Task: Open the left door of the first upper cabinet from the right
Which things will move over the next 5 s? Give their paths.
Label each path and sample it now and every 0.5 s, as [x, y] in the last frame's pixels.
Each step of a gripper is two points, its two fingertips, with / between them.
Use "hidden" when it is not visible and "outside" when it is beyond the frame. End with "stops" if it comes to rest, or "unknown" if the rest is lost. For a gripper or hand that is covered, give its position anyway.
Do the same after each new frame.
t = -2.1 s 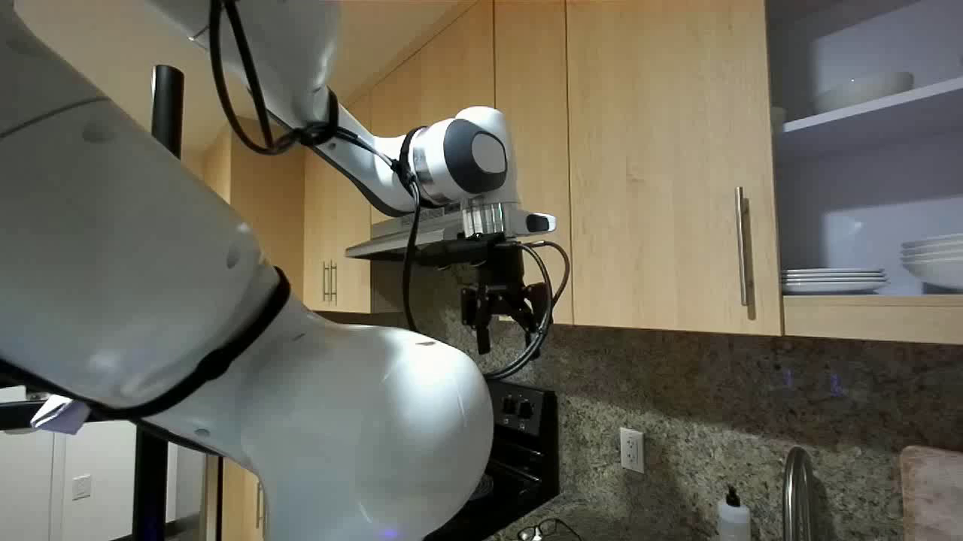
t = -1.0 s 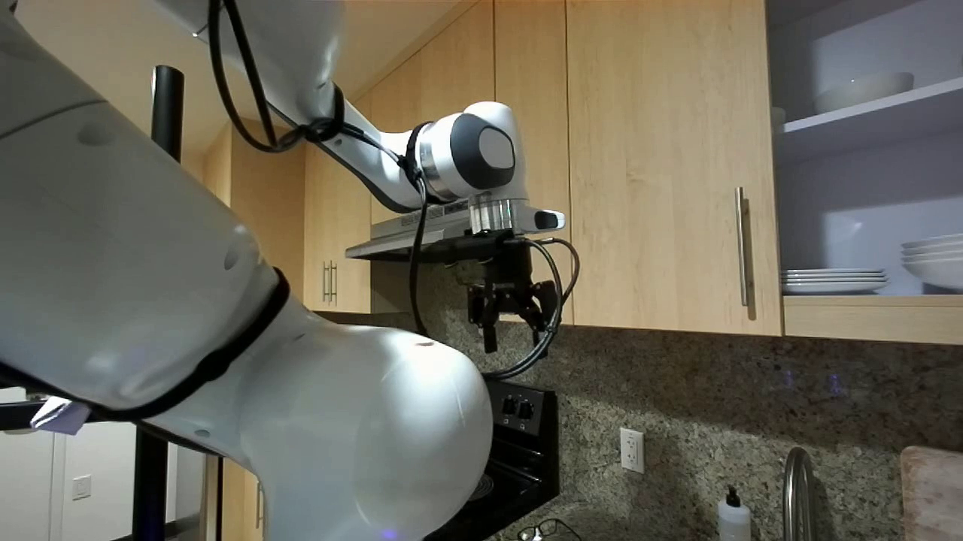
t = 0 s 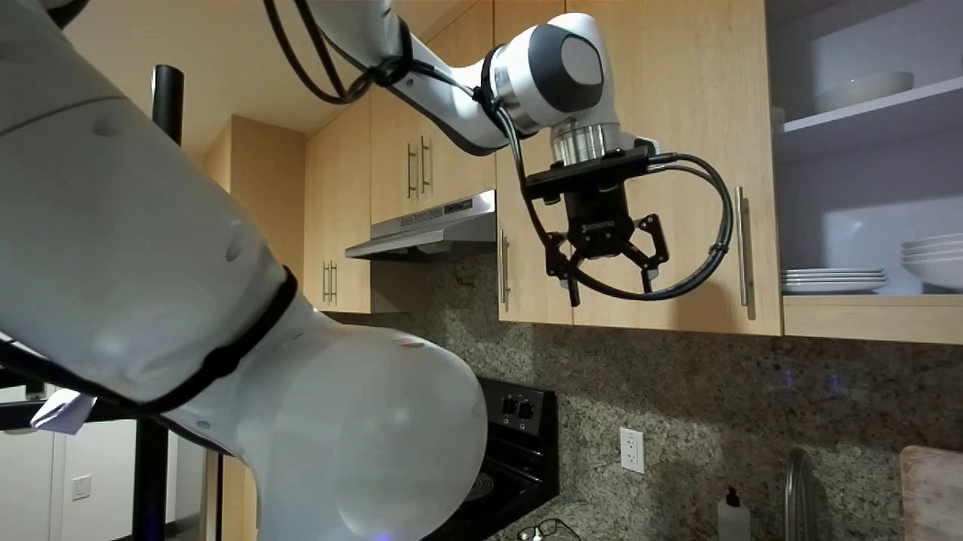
gripper: [647, 300]/[580, 306] [679, 257]/[613, 268] [707, 233]/[645, 245] [713, 244]/[652, 249] [711, 245]/[651, 249] [724, 243]/[667, 242] [736, 235]/[681, 230] [747, 238]/[693, 229] [742, 239]/[689, 230] [738, 243]/[686, 235] [736, 245]/[684, 238]

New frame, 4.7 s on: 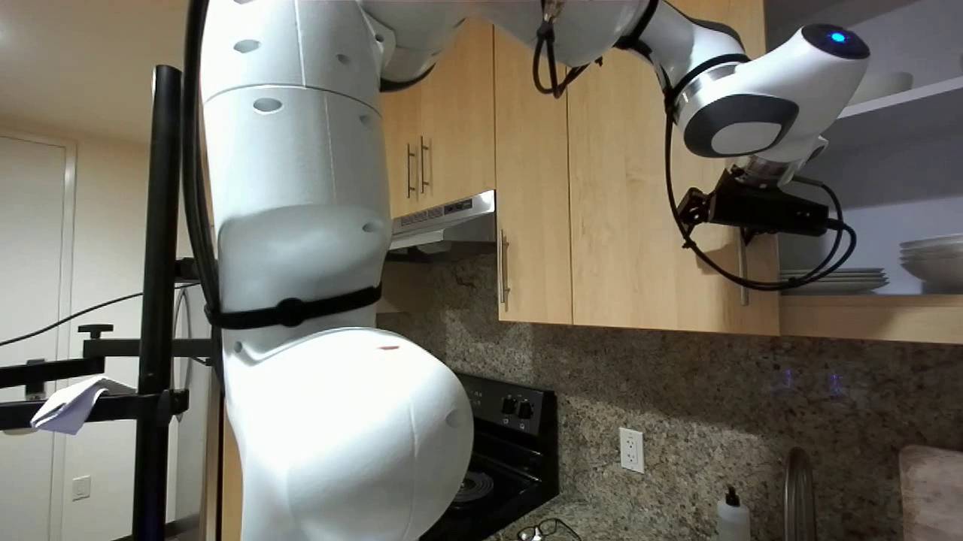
light wood cabinet door with metal handle: [671, 162] [671, 162] [671, 162] [669, 162] [667, 162] [665, 162] [663, 163] [660, 164] [657, 164] stops
gripper: [738, 245]/[686, 237] [734, 245]/[682, 239] [735, 247]/[683, 243] [730, 251]/[678, 249] [724, 251]/[673, 250] [717, 250]/[665, 250] [711, 251]/[657, 252] [704, 251]/[649, 251] [697, 252]/[642, 252] [692, 253]/[636, 253] [683, 253]/[628, 254]

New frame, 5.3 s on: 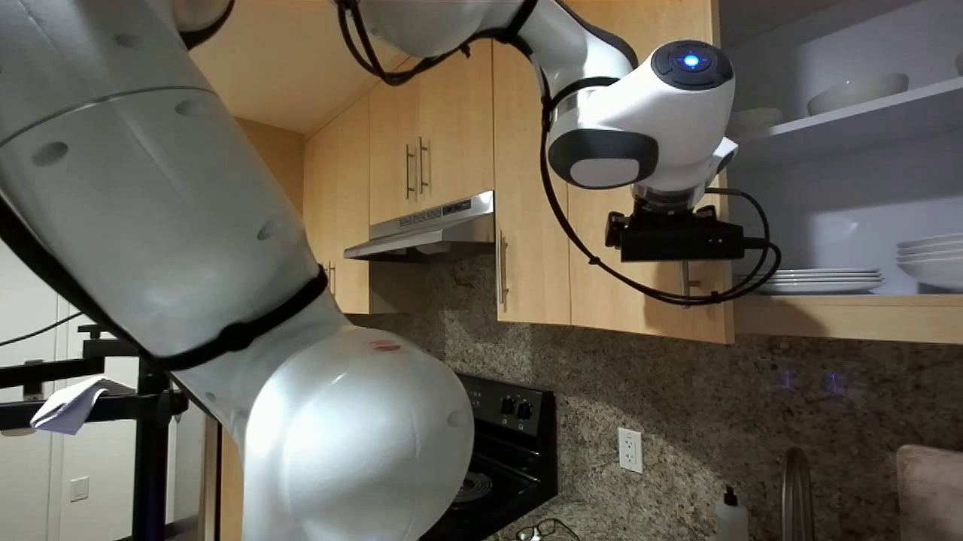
light wood cabinet door with metal handle: [648, 165] [644, 165] [640, 165] [637, 166] [635, 166] [633, 167] [628, 167] stops
gripper: [679, 254]/[624, 255] [672, 255]/[616, 258] [665, 255]/[609, 259] [659, 256]/[604, 262] [662, 255]/[607, 261] [658, 255]/[604, 263] [644, 256]/[590, 267] [635, 256]/[582, 269] stops

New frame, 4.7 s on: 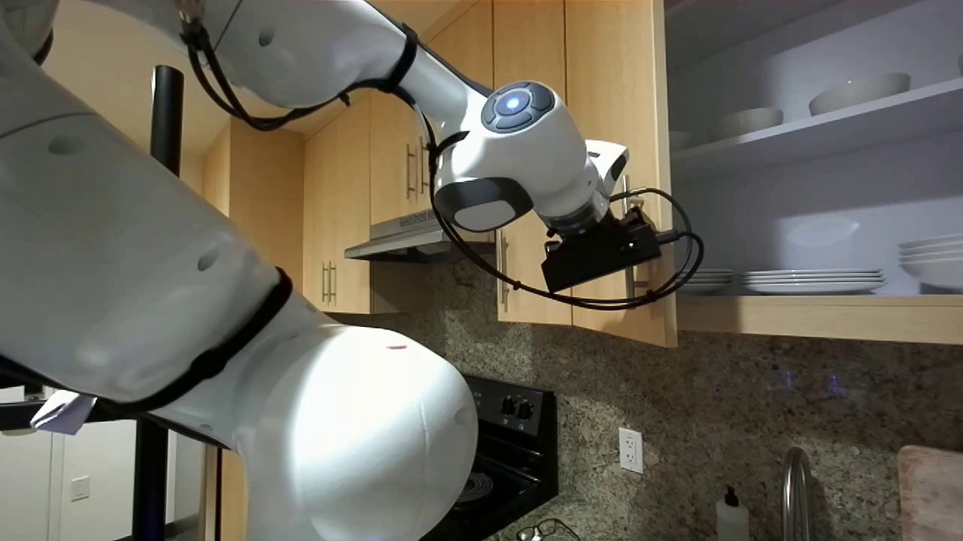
gripper: [635, 257]/[582, 274] [636, 256]/[583, 271] [640, 255]/[585, 266] [634, 256]/[579, 269] [627, 257]/[573, 272] [623, 257]/[570, 276] [618, 256]/[567, 279] [614, 256]/[564, 281] [613, 249]/[561, 274] [600, 222]/[547, 242] [602, 172]/[543, 192]

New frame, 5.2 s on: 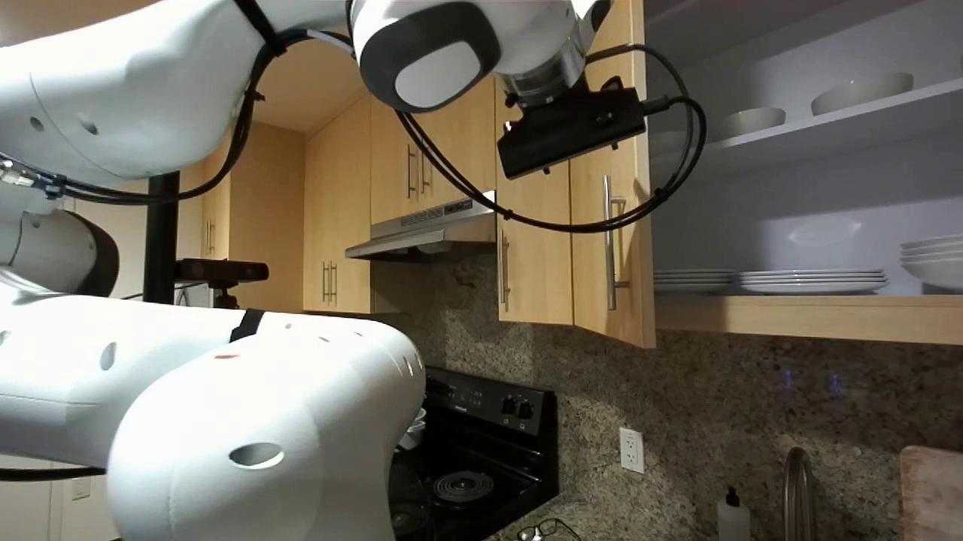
light wood cabinet door with metal handle: [609, 168] [609, 168] [609, 168] [609, 168] [609, 168] [609, 168] [609, 168] [609, 168] [600, 168] [566, 168] [531, 167]
gripper: [610, 149]/[549, 170] [653, 121]/[581, 139] [673, 188]/[597, 191] [670, 283]/[598, 282] [691, 291]/[620, 294] [760, 255]/[679, 261] [754, 226]/[681, 238] [742, 228]/[675, 238] [709, 235]/[648, 243] [635, 250]/[585, 263] [559, 259]/[517, 277]

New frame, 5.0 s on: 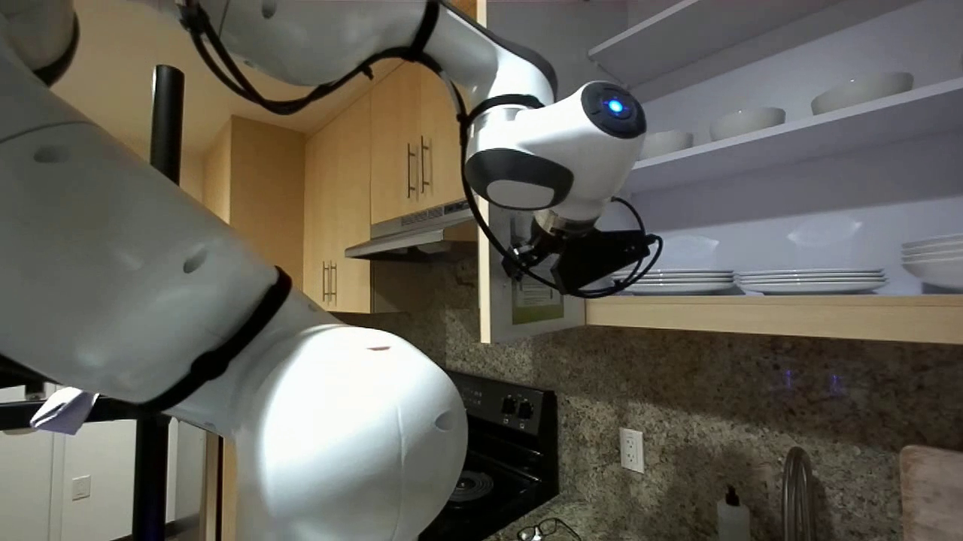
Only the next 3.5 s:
gripper: [559, 259]/[517, 277] [511, 256]/[475, 279] [498, 255]/[465, 280] [538, 249]/[500, 272] [625, 275]/[572, 291] [666, 275]/[601, 288] [672, 215]/[598, 231] [649, 205]/[576, 213]

